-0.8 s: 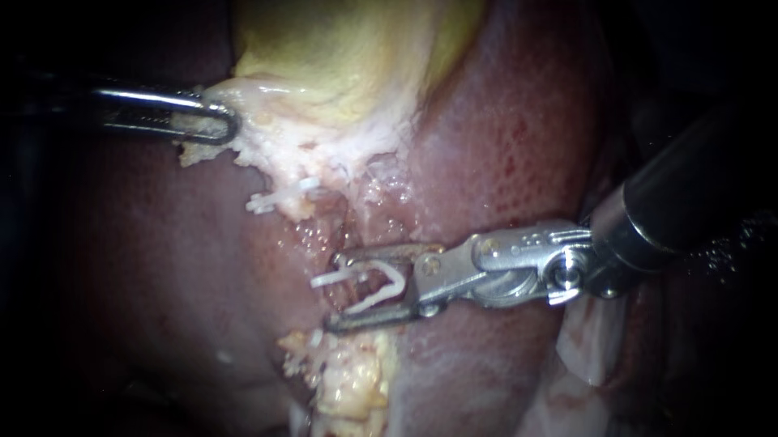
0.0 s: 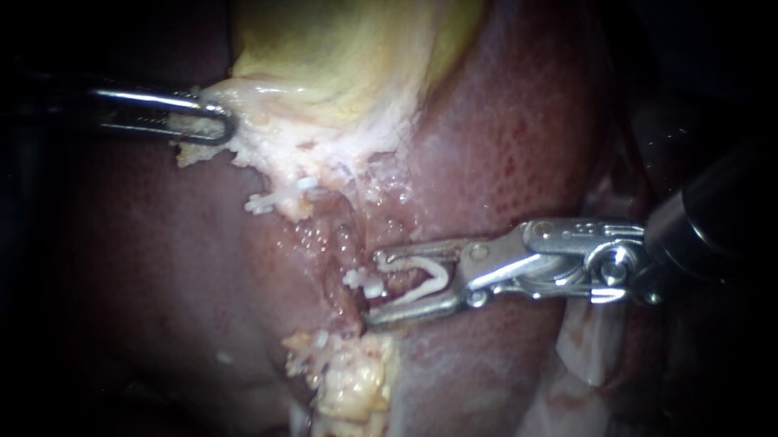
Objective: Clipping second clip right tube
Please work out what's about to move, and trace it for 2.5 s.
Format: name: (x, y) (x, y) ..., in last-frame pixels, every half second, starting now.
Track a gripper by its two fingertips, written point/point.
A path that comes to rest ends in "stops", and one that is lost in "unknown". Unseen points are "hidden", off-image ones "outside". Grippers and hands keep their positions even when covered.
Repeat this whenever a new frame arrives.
white surgical clip: (407, 284) (396, 259) (375, 271) (358, 286) (353, 299) (355, 301)
right gripper: (378, 256)/(367, 320) (370, 234)/(353, 290) (344, 249)/(330, 302) (322, 268)/(311, 318) (306, 290)/(303, 326) (300, 303)/(303, 318)

